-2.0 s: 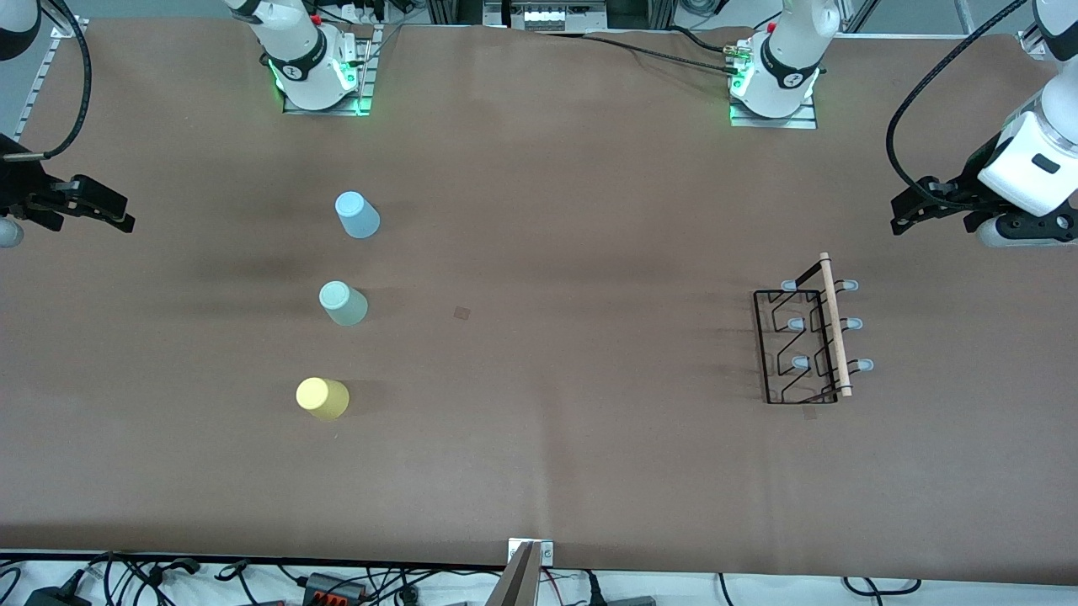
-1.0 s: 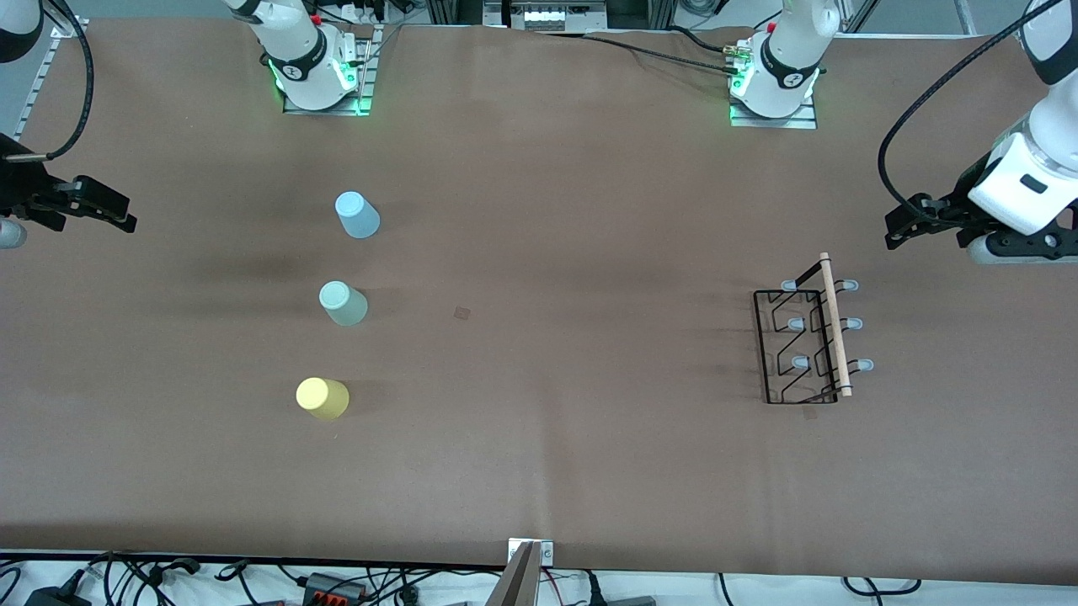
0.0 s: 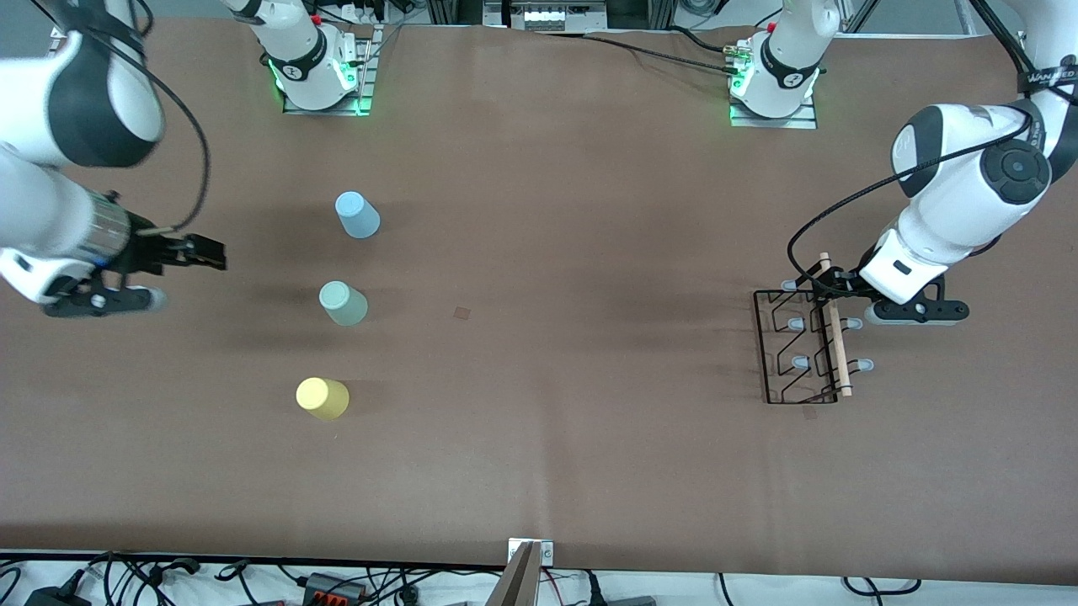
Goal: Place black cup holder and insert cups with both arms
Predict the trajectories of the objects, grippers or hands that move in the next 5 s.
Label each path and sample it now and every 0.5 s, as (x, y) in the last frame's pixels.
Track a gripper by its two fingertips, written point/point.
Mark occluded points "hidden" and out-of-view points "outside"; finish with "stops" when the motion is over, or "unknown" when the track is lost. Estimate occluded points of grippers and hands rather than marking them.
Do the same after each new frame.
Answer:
black wire cup holder with wooden handle: (808, 337) (808, 337) (804, 335) (778, 324) (671, 299) (575, 292) (543, 300) (539, 306) stops
pale green cup: (344, 303) (344, 303) (344, 303) (344, 303) (344, 303) (344, 303) (328, 310) (313, 313) (341, 302) (406, 281) (460, 265)
robot's left gripper: (819, 303)/(871, 303) (812, 314)/(854, 313) (814, 318)/(835, 318) (795, 309)/(804, 310) (682, 270)/(691, 272) (566, 257)/(574, 258) (531, 274)/(539, 275) (532, 285)/(541, 285) (525, 288)/(549, 289) (640, 301)/(690, 288) (796, 286)/(864, 269)
robot's right gripper: (163, 269)/(221, 264) (237, 299)/(288, 296) (283, 307)/(330, 313) (302, 298)/(345, 307) (313, 292)/(355, 303) (317, 292)/(358, 303) (311, 302)/(341, 310) (274, 303)/(306, 312) (287, 302)/(319, 311) (373, 279)/(404, 291) (447, 249)/(477, 265)

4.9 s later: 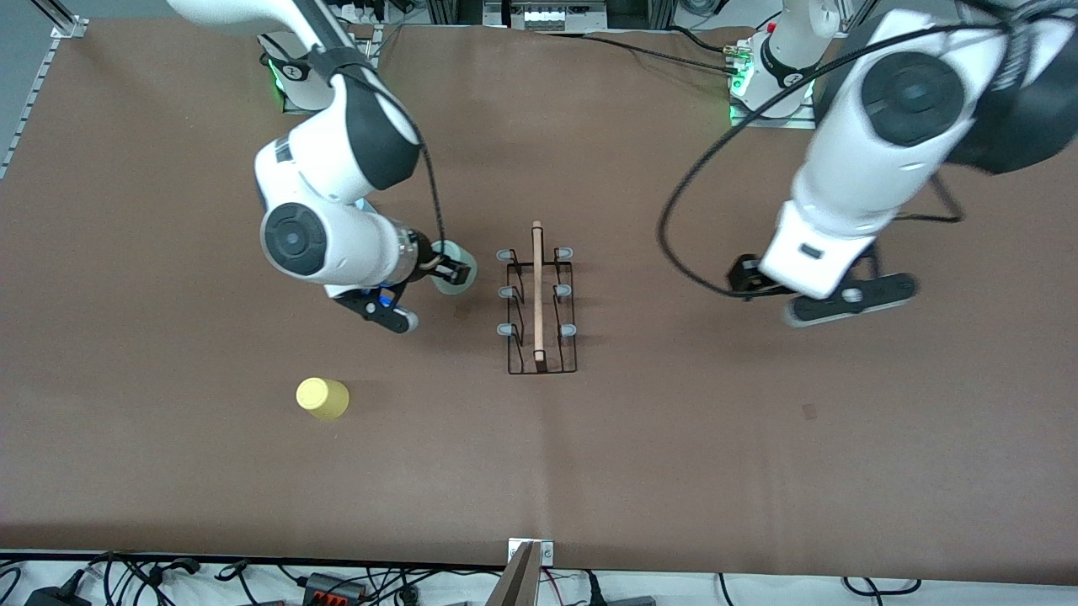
pale green cup: (451, 266) (479, 262) (501, 258) (507, 257) (507, 262) stops
yellow cup: (322, 397) (322, 397) (322, 397) (322, 397) (322, 397) (322, 397) (322, 397) (322, 397) (329, 393) (343, 384) (358, 375)
robot's left gripper: (750, 293)/(816, 278) (865, 266)/(941, 257) (905, 252)/(981, 255) (896, 253)/(969, 258) (899, 227)/(971, 230) (896, 232)/(962, 232) (893, 236)/(958, 235) (893, 236)/(958, 235) (897, 236)/(963, 235) (907, 239)/(975, 239) (907, 235)/(973, 235)
robot's right gripper: (430, 254)/(460, 269) (463, 250)/(492, 267) (480, 245)/(509, 262) (487, 244)/(516, 261) (445, 264)/(485, 293) (322, 337)/(364, 361) (274, 382)/(321, 391) (282, 392)/(328, 400) (292, 391)/(336, 398) (307, 389)/(337, 394) (335, 370)/(368, 374)

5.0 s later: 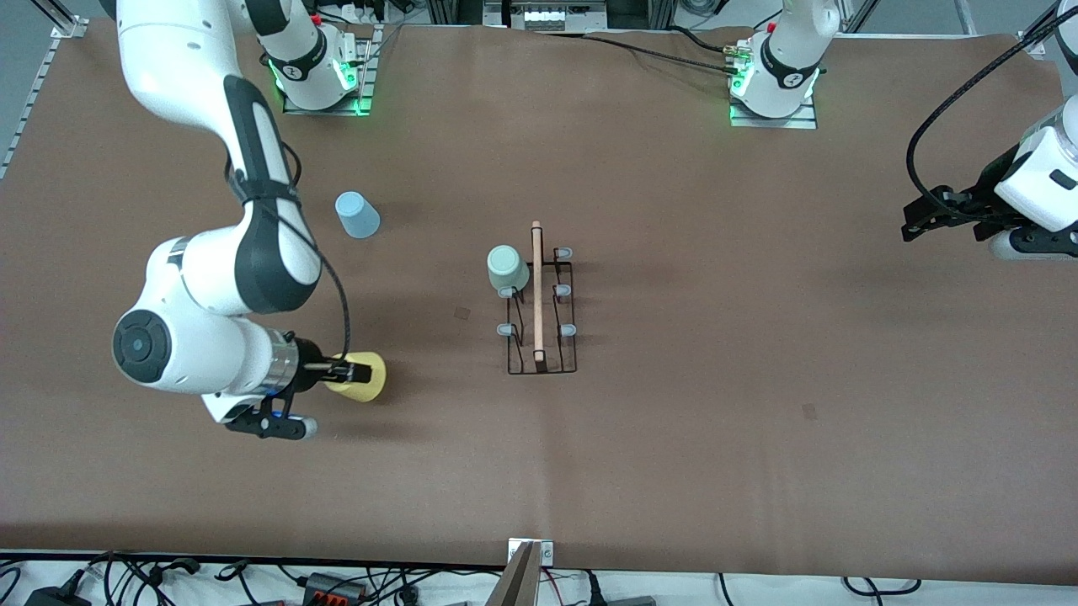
yellow cup: (357, 375) (444, 346) (495, 331) (501, 335) (506, 334) stops
robot's right gripper: (334, 370)/(367, 374) (440, 326)/(474, 337) (476, 321)/(509, 332) (480, 323)/(512, 335) (483, 324)/(516, 336) (451, 331)/(496, 351) (344, 333)/(399, 346) (263, 333)/(322, 344) (205, 333)/(264, 346) (81, 298)/(144, 307) (39, 279)/(106, 284)

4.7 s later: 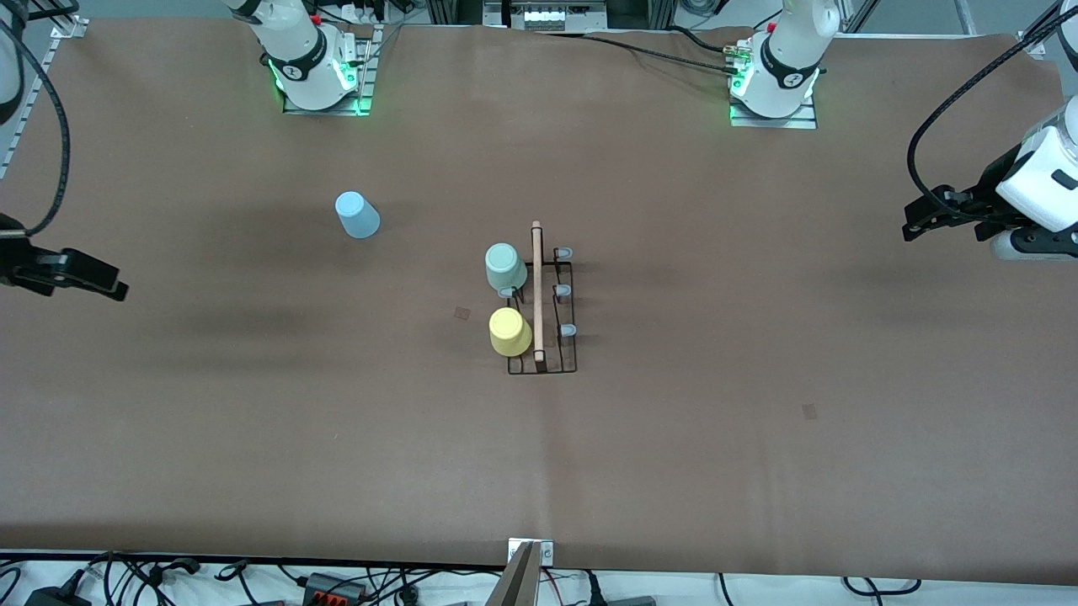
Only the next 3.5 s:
robot's right gripper: (57, 289)/(123, 294) (45, 274)/(111, 278) (63, 235)/(127, 238) (71, 203)/(134, 206) stops

